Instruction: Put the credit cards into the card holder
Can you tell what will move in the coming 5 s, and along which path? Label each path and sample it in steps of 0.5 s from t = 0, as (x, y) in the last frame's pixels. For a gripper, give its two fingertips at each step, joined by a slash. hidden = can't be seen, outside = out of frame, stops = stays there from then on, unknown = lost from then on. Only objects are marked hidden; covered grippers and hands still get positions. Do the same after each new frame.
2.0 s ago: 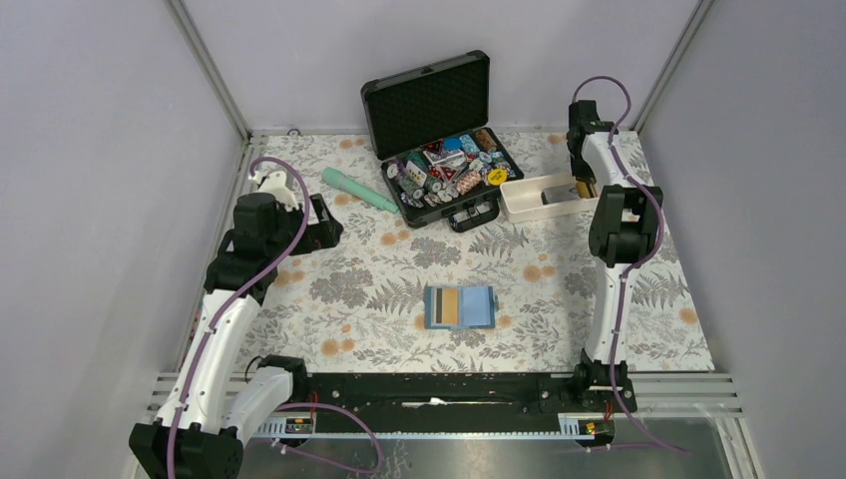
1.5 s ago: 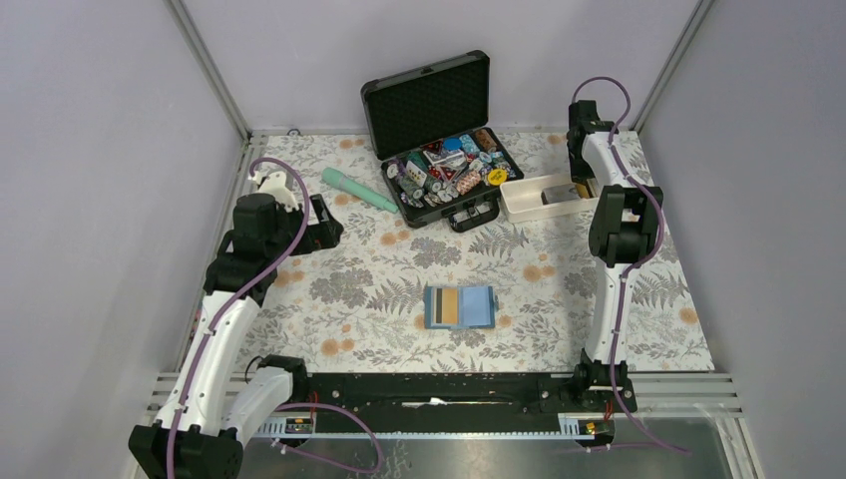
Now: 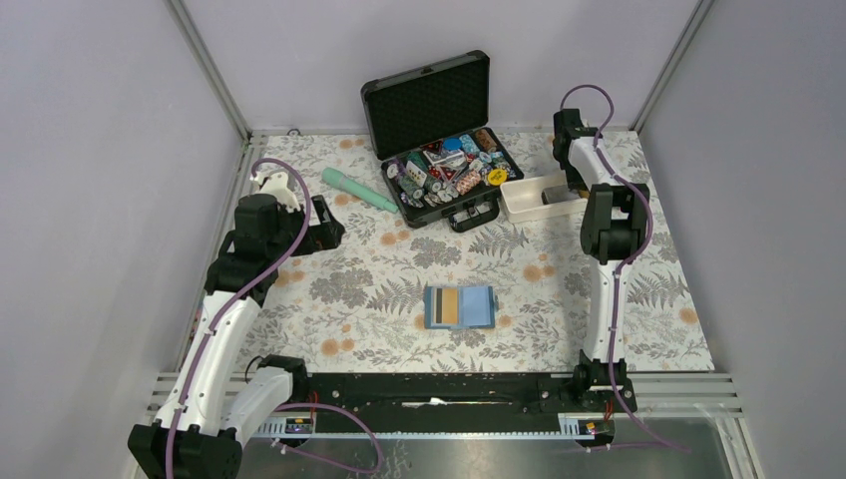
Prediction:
orange card with black stripe: (582, 189) (582, 189) (582, 189) (583, 187) (580, 181) (551, 196) (481, 242) (464, 258) (458, 265) (452, 267) (434, 275)
robot's left gripper: (305, 233)/(342, 227) (305, 233)/(342, 227) (305, 233)/(342, 227) (305, 233)/(342, 227) (307, 233)/(343, 227) (328, 243)/(359, 238) (396, 264)/(415, 265) (427, 269)/(441, 275) (444, 264)/(451, 268) (450, 269)/(451, 269) (433, 278)/(433, 278)
robot's right gripper: (589, 188)/(603, 184) (590, 186)/(600, 184) (592, 184)/(596, 183) (590, 180)/(591, 179) (585, 169)/(585, 169) (555, 181)/(555, 181) (490, 240)/(490, 240) (473, 256)/(473, 256) (467, 264)/(467, 264) (462, 263)/(462, 263) (481, 266)/(498, 266)

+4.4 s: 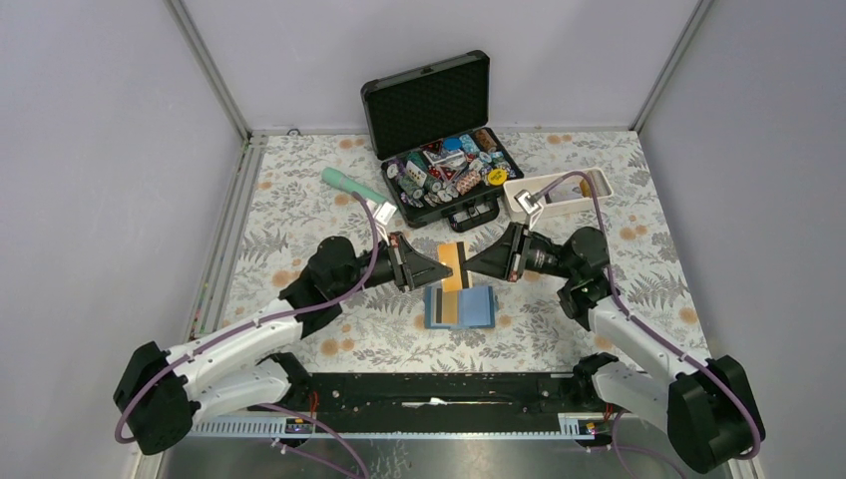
orange card with black stripe: (455, 266) (434, 274) (437, 287) (442, 290) (443, 295) (442, 301) (442, 305) (444, 305) (447, 306) stops
robot's left gripper: (451, 269)/(451, 269) (433, 277)/(433, 277) (436, 289)/(437, 289) (440, 292)/(441, 292) (447, 294)/(448, 294) (442, 304)/(442, 304) (441, 307)/(442, 306) (444, 306)/(445, 306) (447, 306)/(447, 306) stops
robot's right gripper: (463, 264)/(463, 264) (478, 263)/(495, 263) (485, 293)/(504, 293) (489, 300)/(499, 300) (498, 302)/(498, 302) stops

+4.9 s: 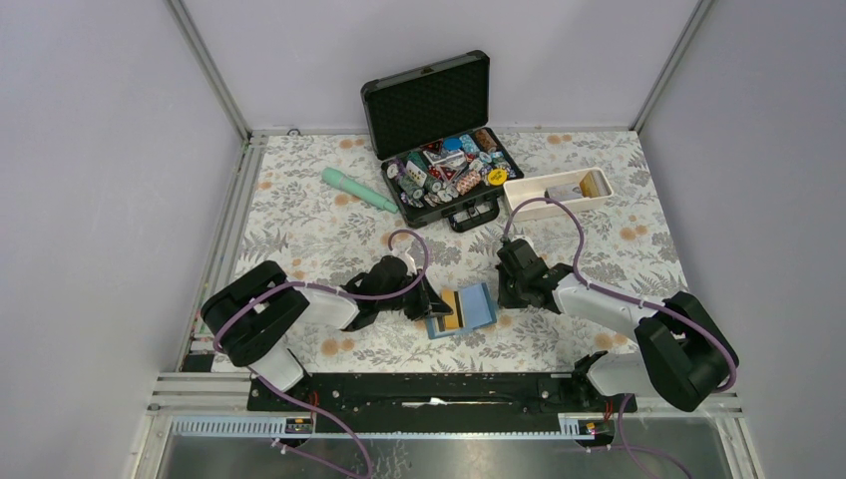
robot's right gripper: (501, 301)/(501, 301) (501, 300)/(501, 300) (500, 302)/(500, 302) (501, 303)/(501, 303) (501, 303)/(501, 303) (501, 304)/(501, 304) (500, 306)/(506, 306) (482, 304)/(497, 304) (485, 316)/(493, 316) (483, 316)/(489, 317) (484, 319)/(484, 319)

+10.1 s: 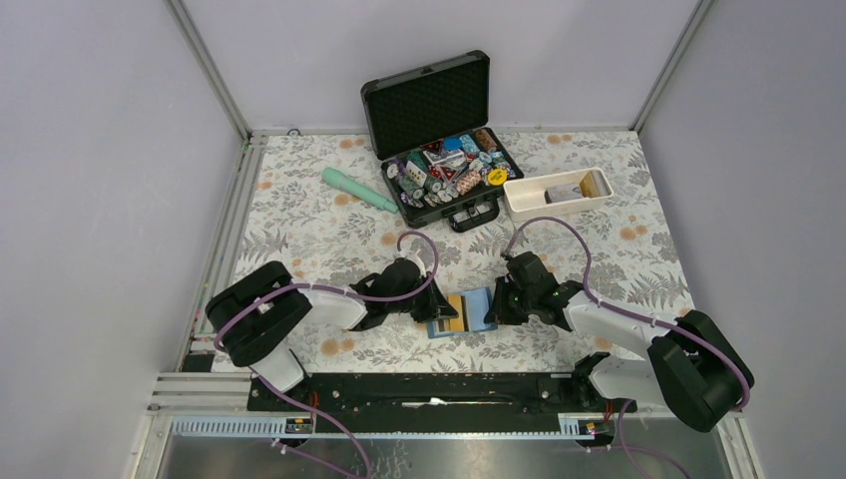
robot's left gripper: (456, 313)/(457, 313) (456, 315)/(458, 314) (451, 311)/(465, 309) (446, 310)/(469, 307) (447, 312)/(451, 312) (451, 312)/(452, 312) (452, 312)/(453, 312) (455, 310)/(456, 310) (458, 310)/(459, 310) (458, 311)/(465, 307) (455, 311)/(473, 302)

